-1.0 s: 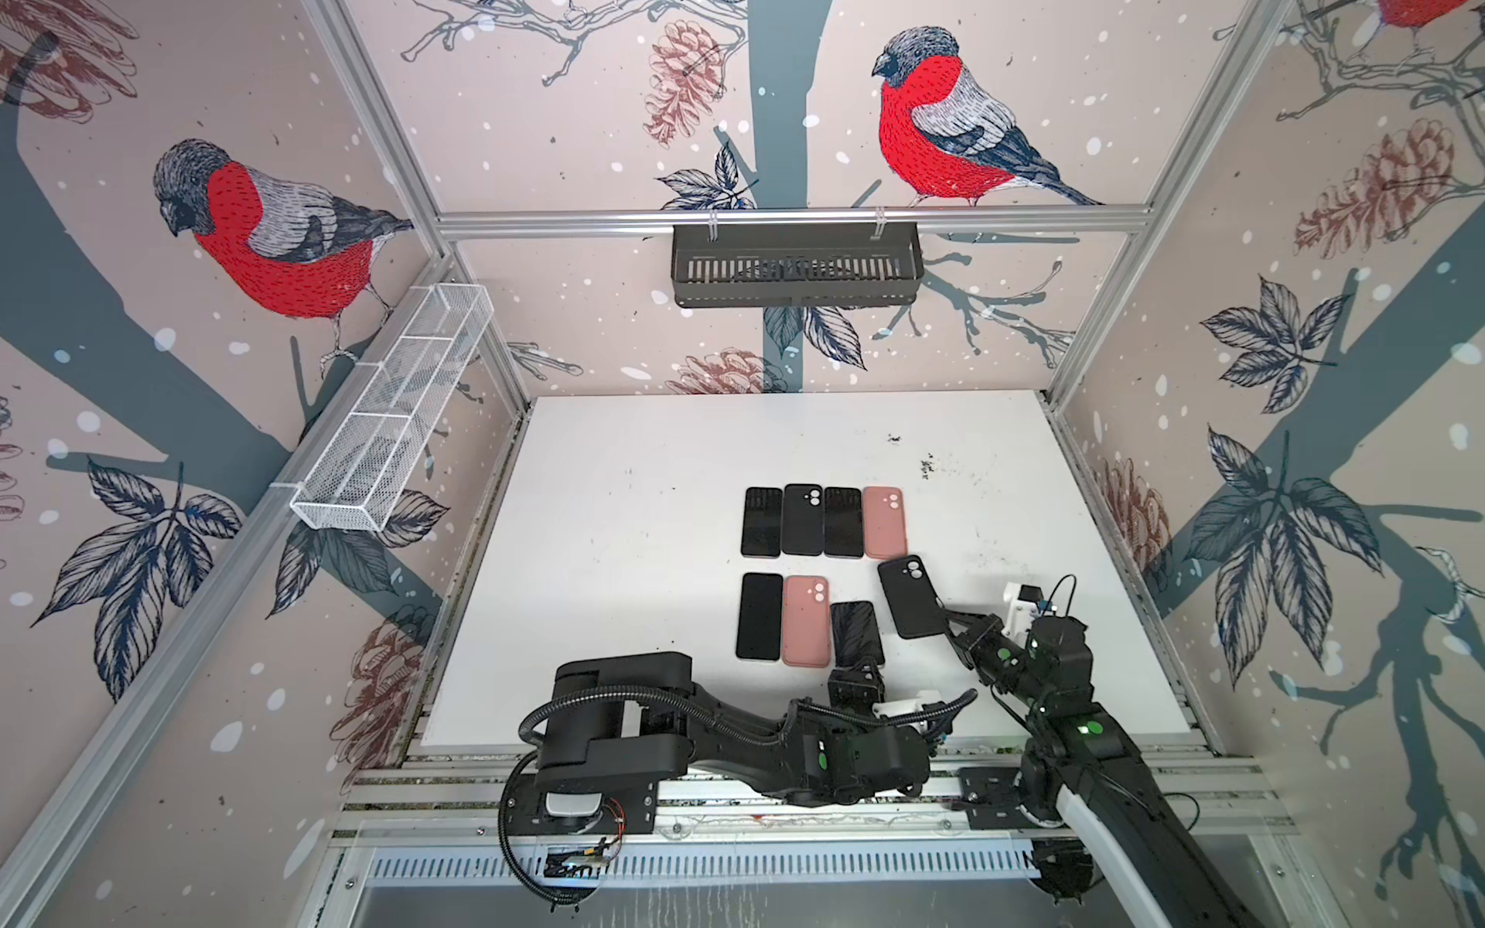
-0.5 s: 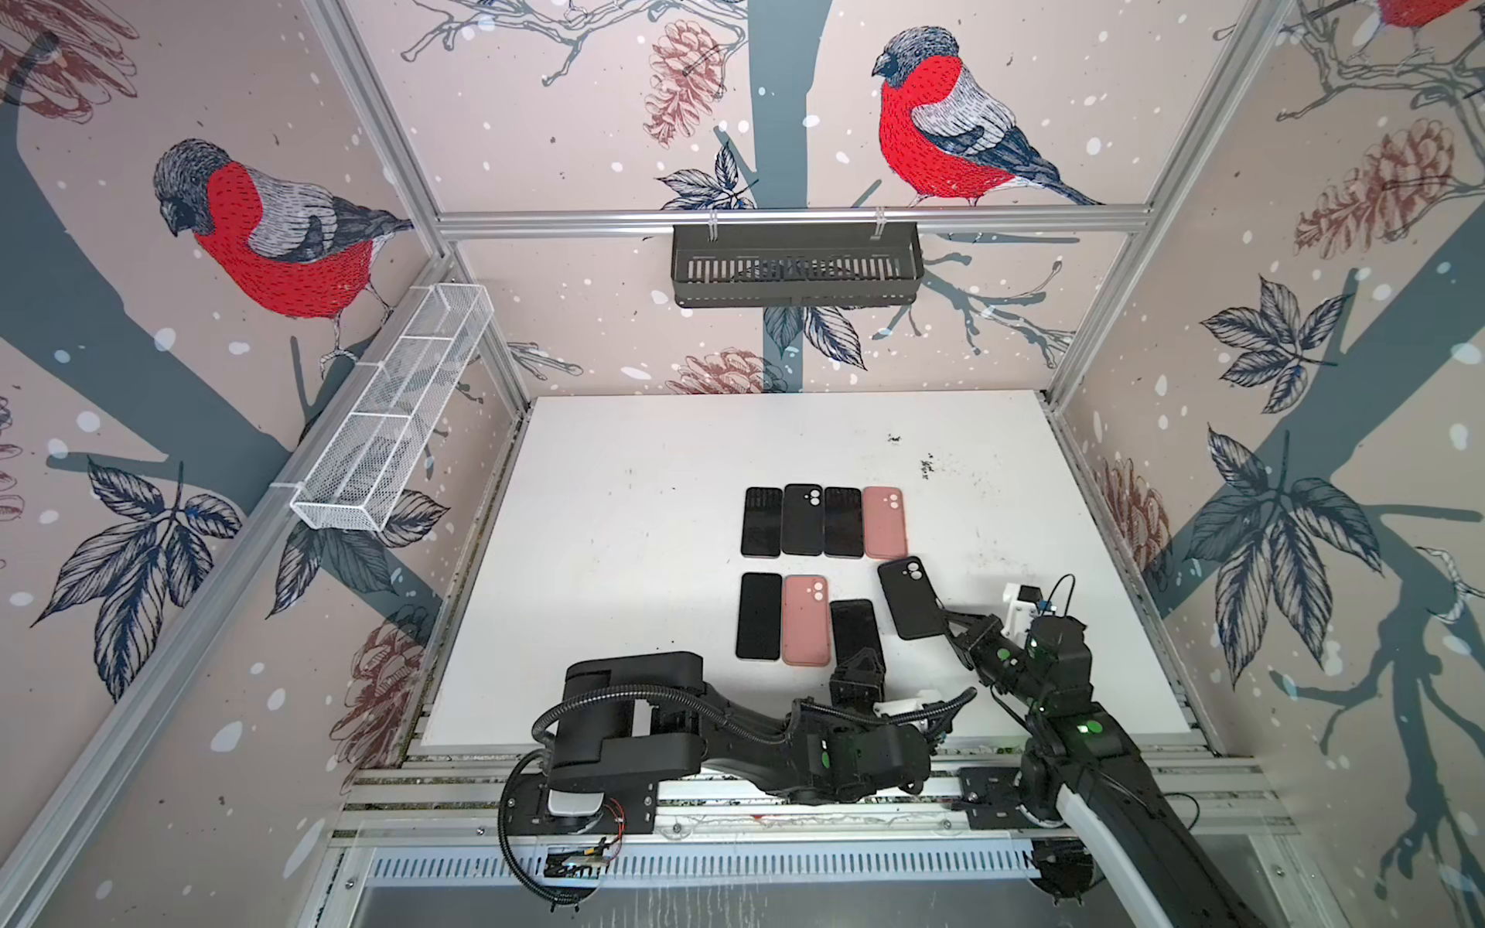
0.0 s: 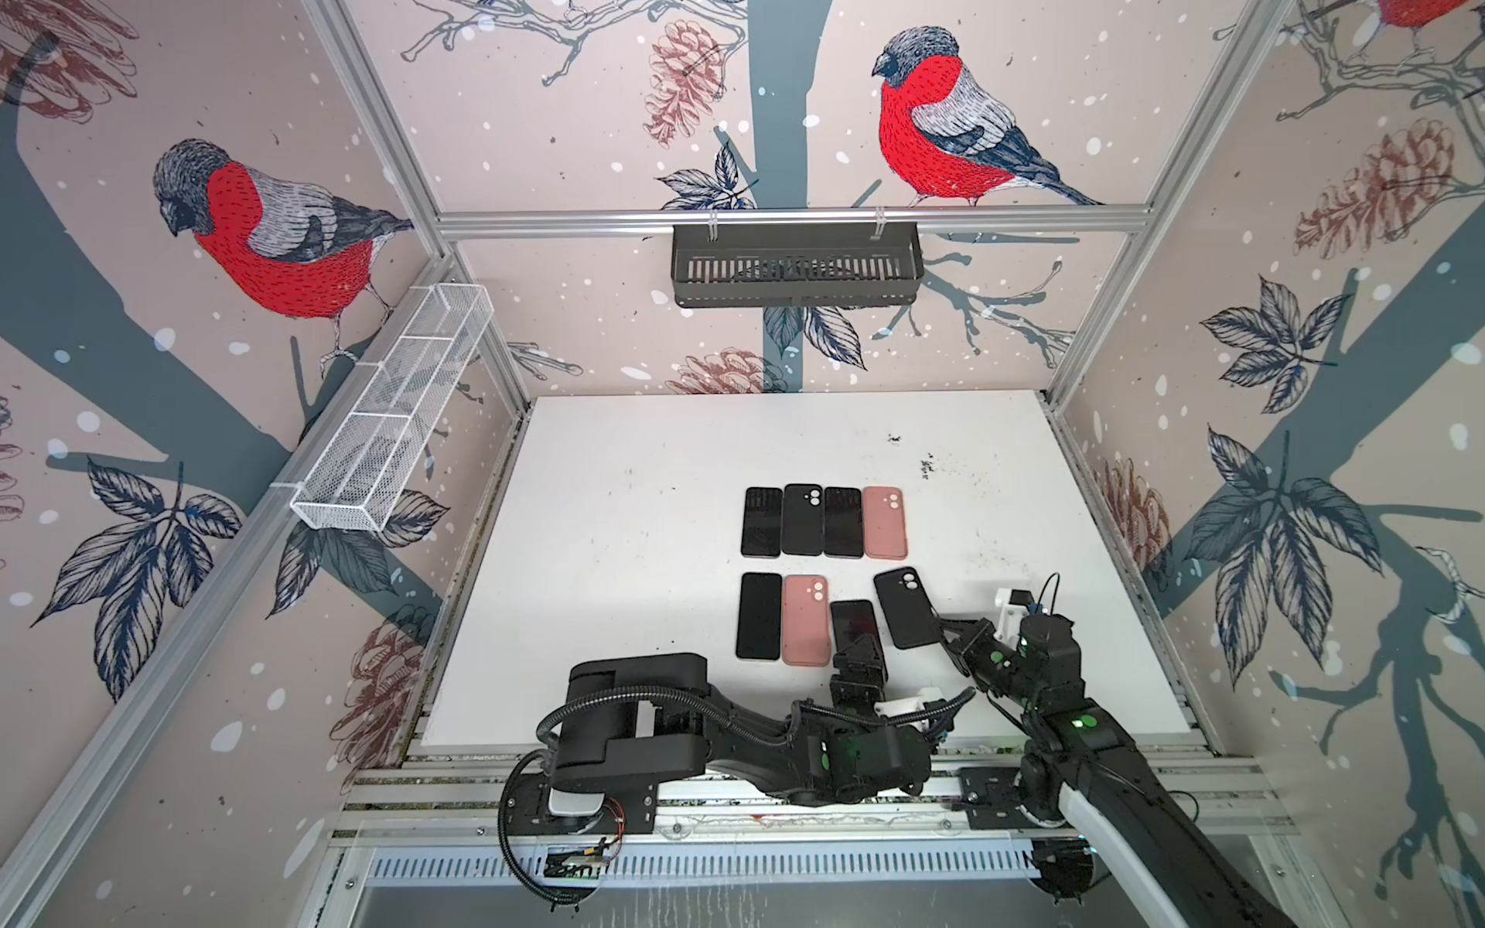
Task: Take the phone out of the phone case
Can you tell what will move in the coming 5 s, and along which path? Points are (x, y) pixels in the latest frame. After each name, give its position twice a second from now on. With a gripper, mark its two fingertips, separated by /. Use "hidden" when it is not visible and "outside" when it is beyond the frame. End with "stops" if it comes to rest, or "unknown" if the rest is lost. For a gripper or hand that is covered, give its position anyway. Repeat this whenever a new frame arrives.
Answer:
left gripper: (858, 647)/(858, 661) (849, 629)/(858, 638) (843, 622)/(840, 640) (837, 616)/(821, 642) (827, 609)/(805, 641) (816, 601)/(790, 640) (805, 594)/(775, 638) (780, 599)/(749, 647) (764, 601)/(733, 652) (706, 587)/(676, 632) (642, 567)/(603, 598)
right gripper: (935, 617)/(942, 636) (937, 619)/(942, 636) (934, 624)/(938, 640) (931, 628)/(934, 644) (932, 622)/(933, 639) (933, 614)/(933, 632) (935, 606)/(933, 624) (922, 604)/(921, 624) (916, 603)/(916, 625) (919, 577)/(921, 614) (948, 544)/(971, 566)

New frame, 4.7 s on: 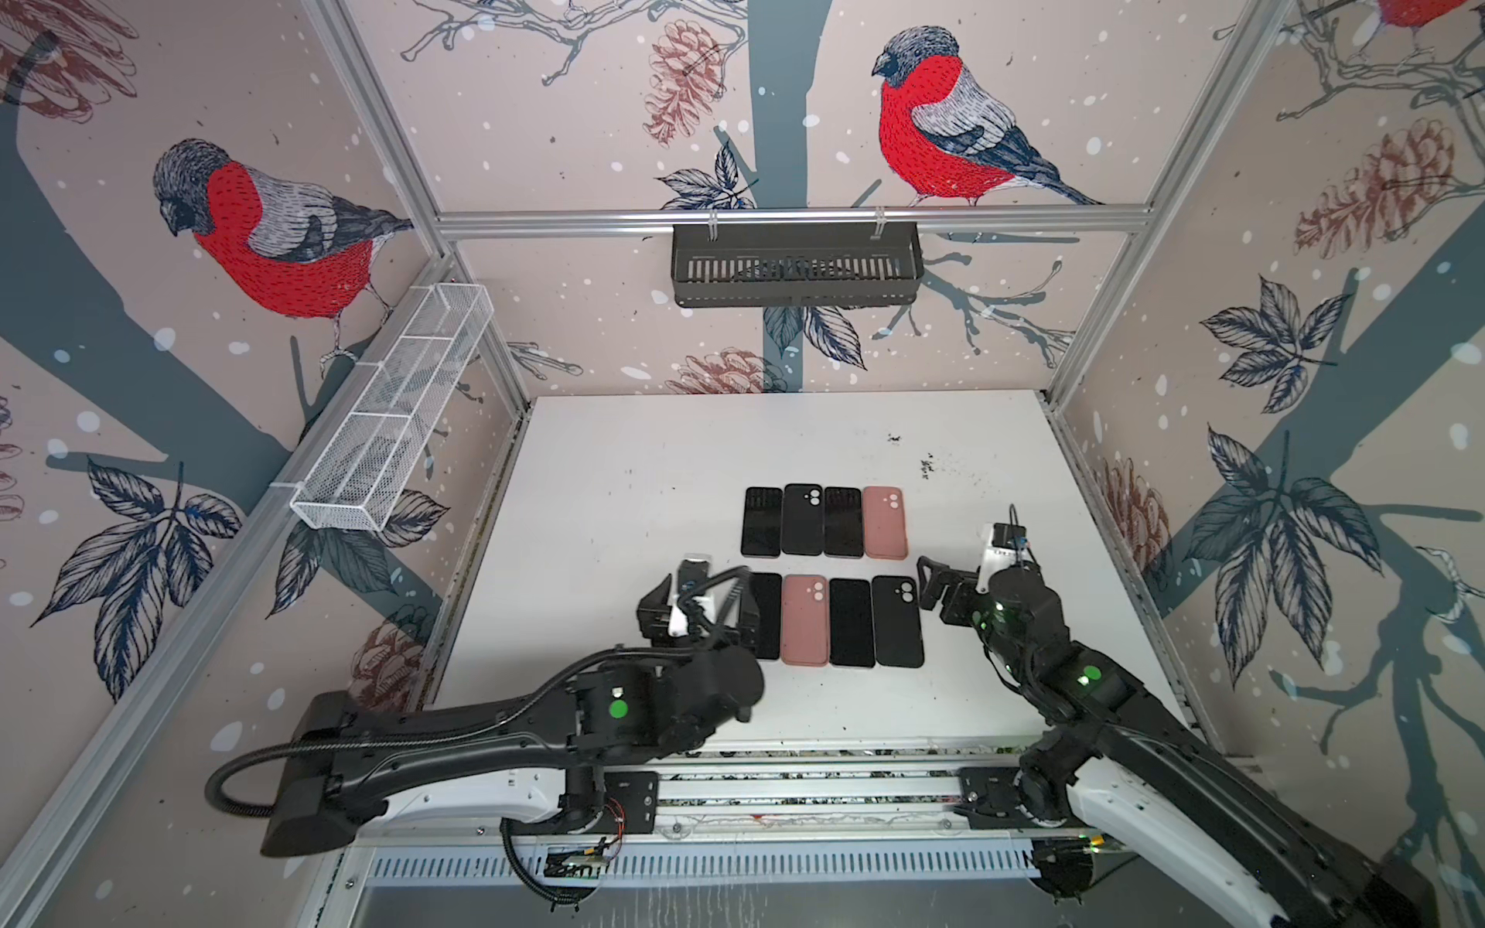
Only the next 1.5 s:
left gripper: (671, 578)/(643, 617) (623, 560)/(576, 585) (601, 541)/(541, 558) (617, 519)/(552, 539)
right gripper: (921, 559)/(924, 606) (966, 534)/(1003, 540) (994, 517)/(1050, 500) (997, 511)/(1048, 498)

